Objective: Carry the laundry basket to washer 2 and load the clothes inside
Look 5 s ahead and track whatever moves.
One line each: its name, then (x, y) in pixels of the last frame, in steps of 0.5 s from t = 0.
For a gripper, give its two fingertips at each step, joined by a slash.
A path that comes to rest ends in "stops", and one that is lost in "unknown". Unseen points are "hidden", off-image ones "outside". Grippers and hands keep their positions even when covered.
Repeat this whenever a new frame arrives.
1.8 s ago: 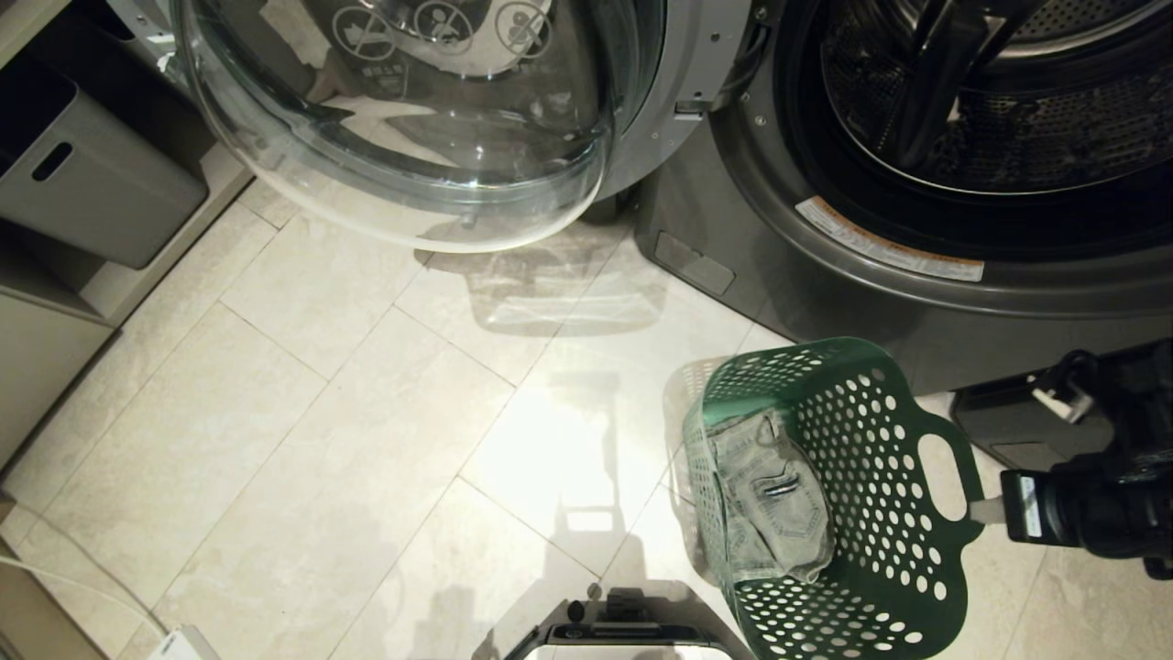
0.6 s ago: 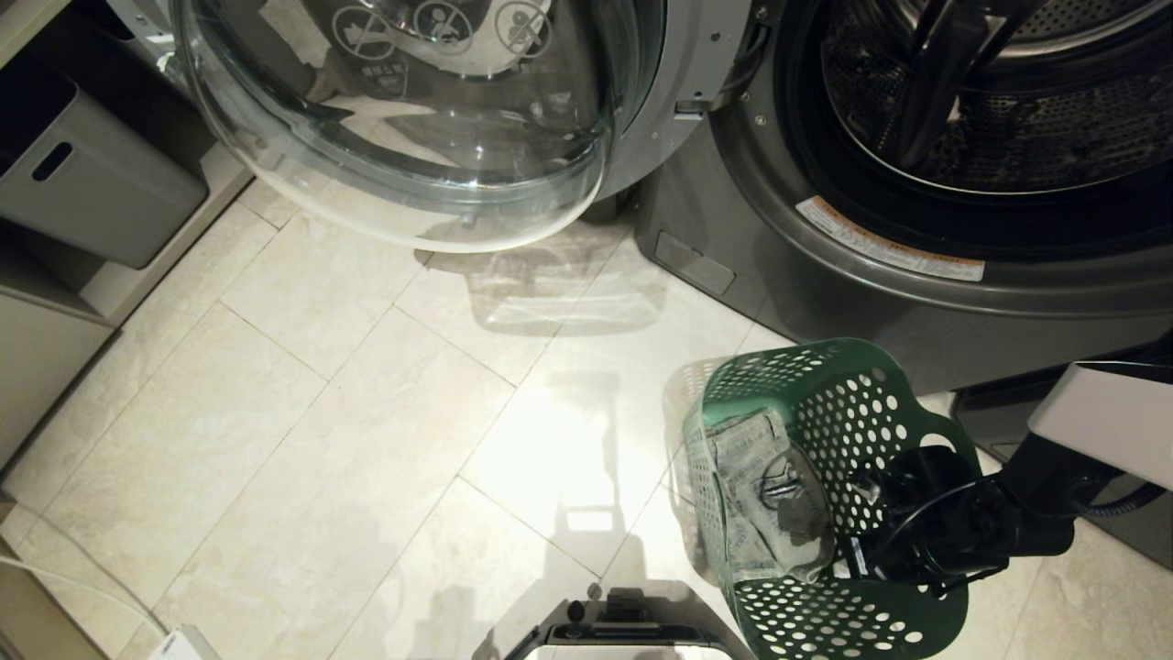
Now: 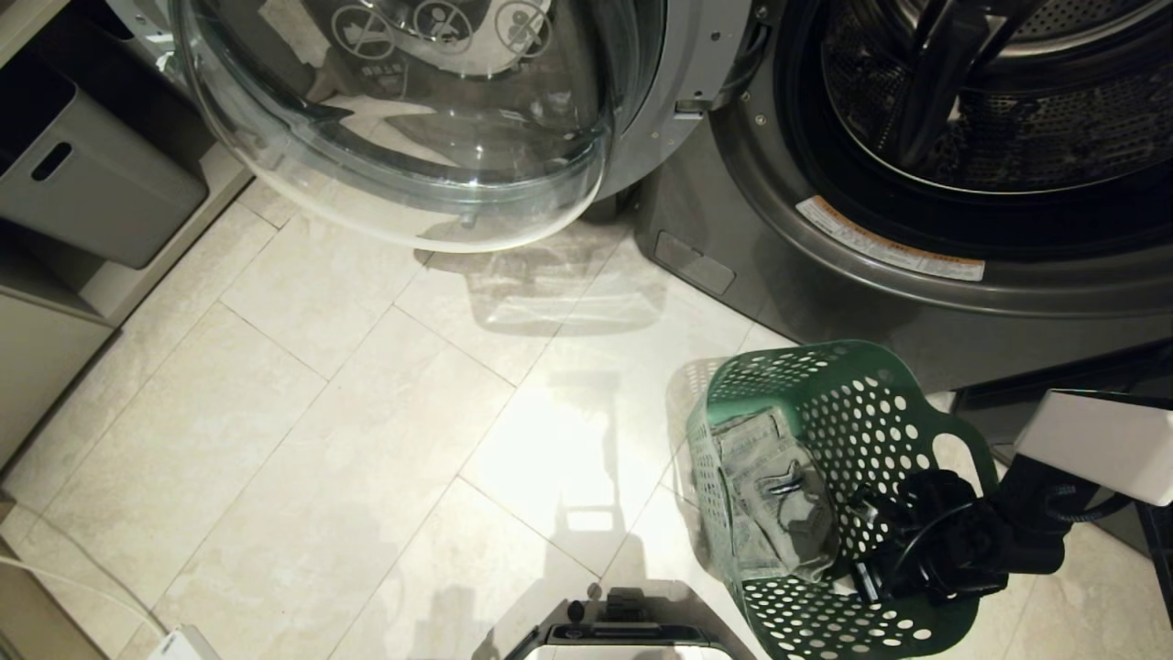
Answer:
green perforated laundry basket: (841, 502) (850, 501) (862, 499) stops
olive green denim shorts: (773, 495) (787, 495) (801, 494) stops
robot's right gripper: (840, 589)/(842, 589) (845, 552)/(848, 551) (848, 510)/(849, 509) (849, 497)/(851, 496) (850, 545)/(852, 545) (829, 555)/(849, 552) (797, 547)/(831, 531) (785, 533)/(825, 514) (780, 522)/(822, 502) (785, 522)/(818, 507) (801, 515)/(803, 514)

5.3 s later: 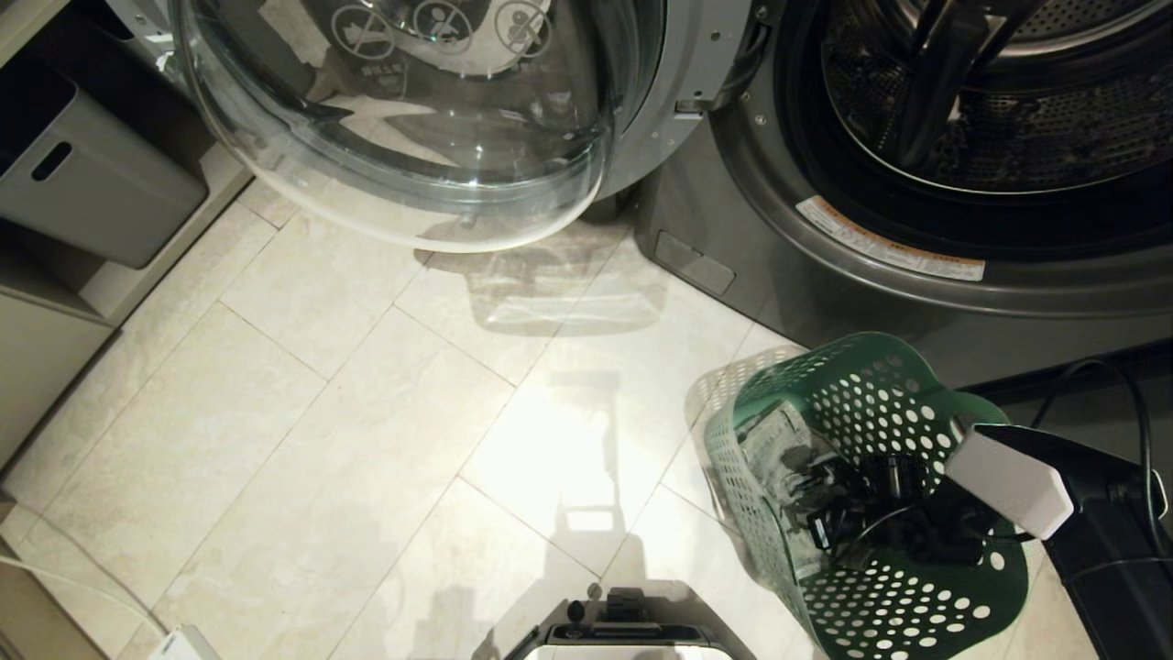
olive green denim shorts: (801, 491) (813, 495) (831, 498) (866, 479) (912, 429) (950, 360) (992, 264) (1004, 180) (1004, 144) (999, 129) (994, 116)
robot's right gripper: (803, 517)/(804, 517) (825, 514)/(826, 513) (863, 499)/(865, 498) (931, 479)/(933, 478) (996, 408)/(999, 406) (1028, 288)/(1033, 287) (1083, 127)/(1089, 126) outside outside outside outside

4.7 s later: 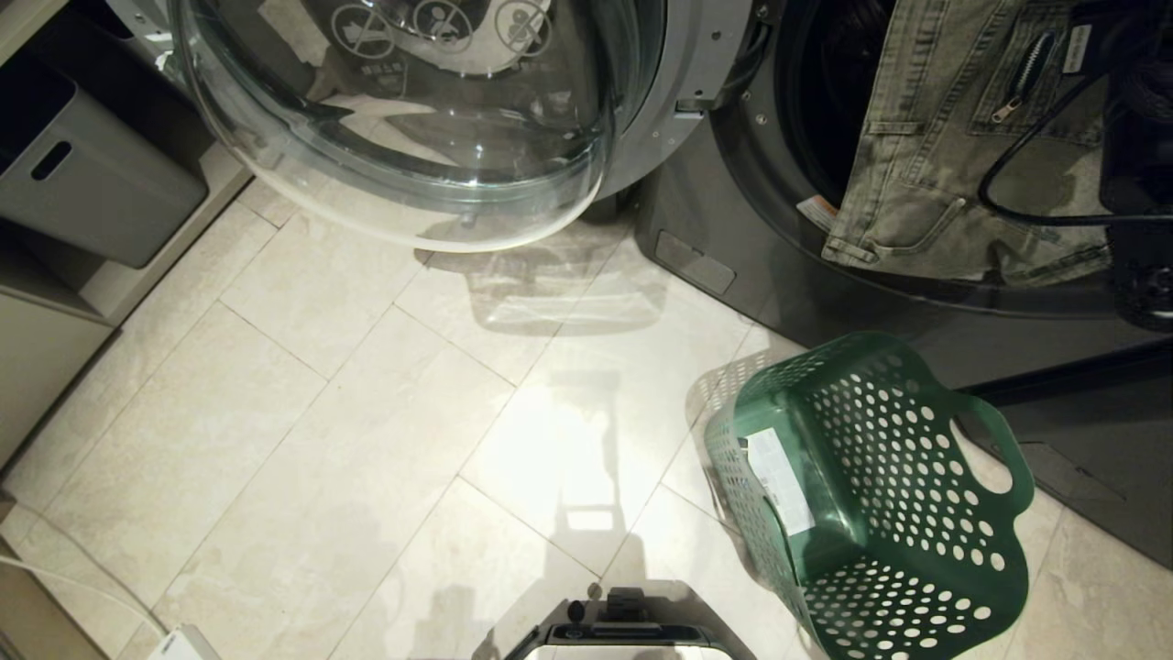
olive green denim shorts: (997, 125) (992, 112) (986, 115) (975, 143) (969, 150) (977, 137) (984, 127) (987, 116) (987, 101) stops
robot's right gripper: outside outside outside (1100, 33)/(1106, 32) (1068, 74)/(1073, 74) (1098, 41)/(1102, 42) (1145, 21)/(1150, 22) outside outside outside outside

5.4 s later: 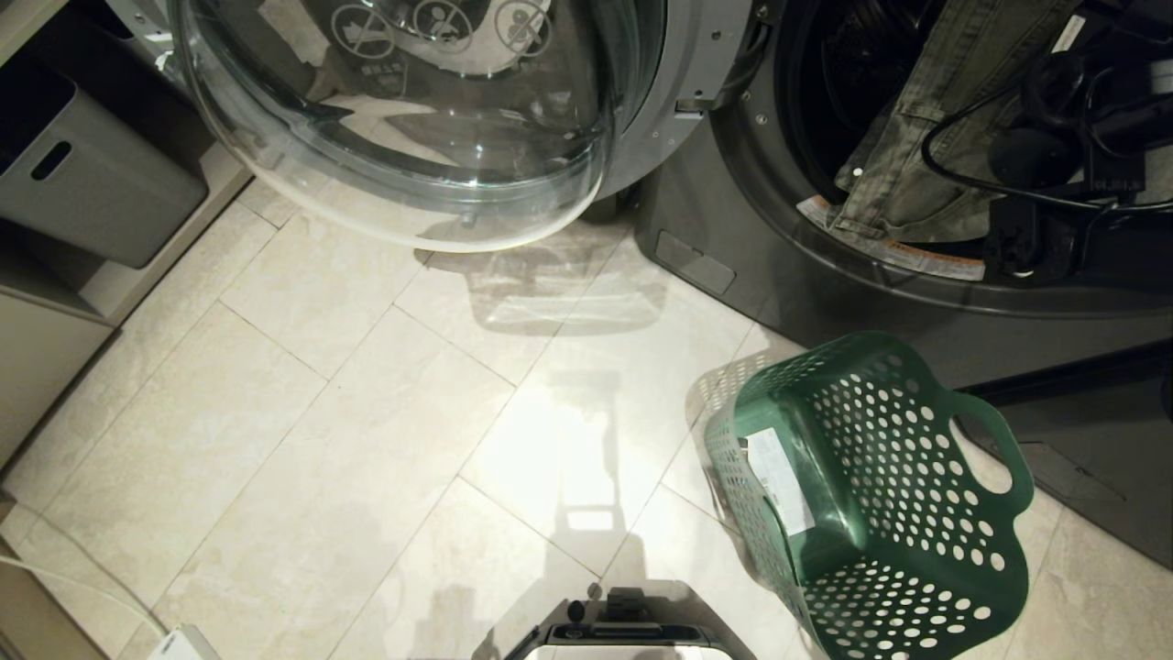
olive green denim shorts: (984, 110) (977, 134) (969, 144) (962, 150) (955, 156) (957, 150) (960, 147) (970, 162) stops
robot's right gripper: outside (1104, 104)/(1108, 106) (1044, 138)/(1049, 139) (999, 135)/(1003, 135) (943, 95)/(947, 95) (956, 77)/(960, 77) (944, 50)/(1010, 52) (964, 7)/(1071, 12) (931, 86)/(1046, 83) (966, 145)/(1043, 144) (967, 192)/(971, 192)

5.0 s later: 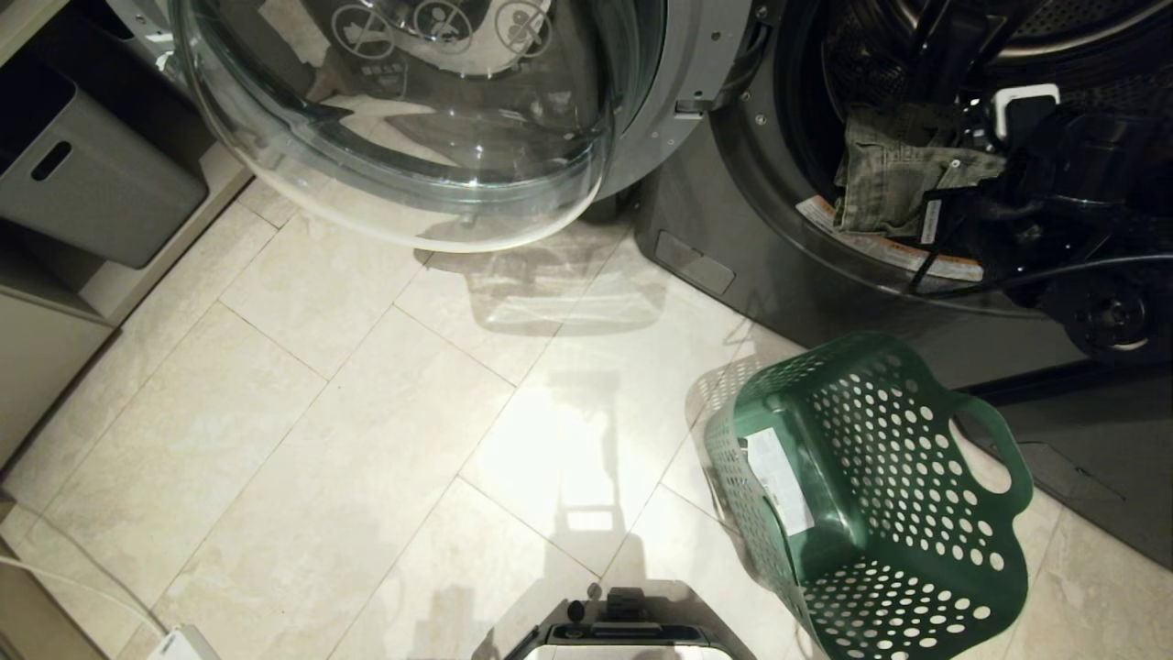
olive green denim shorts: (970, 165) (970, 165) (970, 165) (970, 167) (969, 165) (968, 164) (963, 154) (952, 142) stops
robot's right gripper: (967, 192)/(971, 192) (928, 223)/(932, 222) (907, 232)/(911, 232) (910, 250)/(913, 250) (906, 245)/(909, 245) (888, 240)/(892, 240) (909, 199)/(912, 199) (1009, 91)/(1013, 92) (980, 147)/(984, 148) (929, 192)/(932, 193) (896, 186)/(899, 187)

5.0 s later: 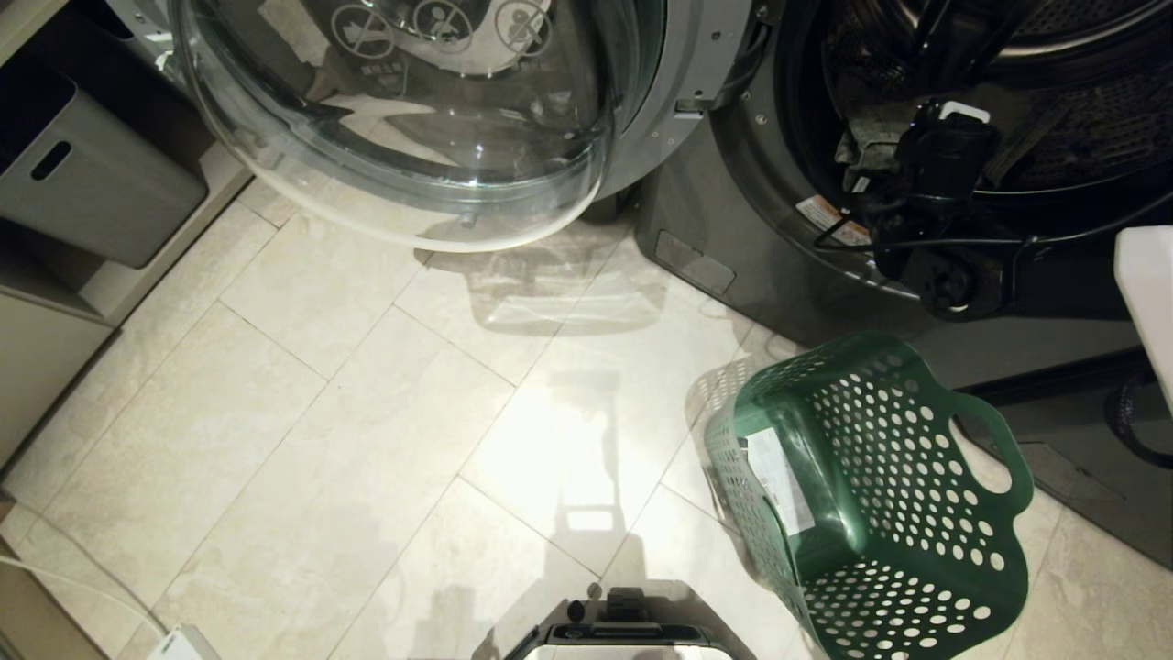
robot's right gripper: (896, 186)/(899, 187) (908, 162)/(911, 163) (955, 123)/(958, 124) (964, 136)/(967, 137) (970, 223)/(974, 224) (1054, 320)/(1059, 321) (1125, 447)/(1130, 446) outside outside outside outside

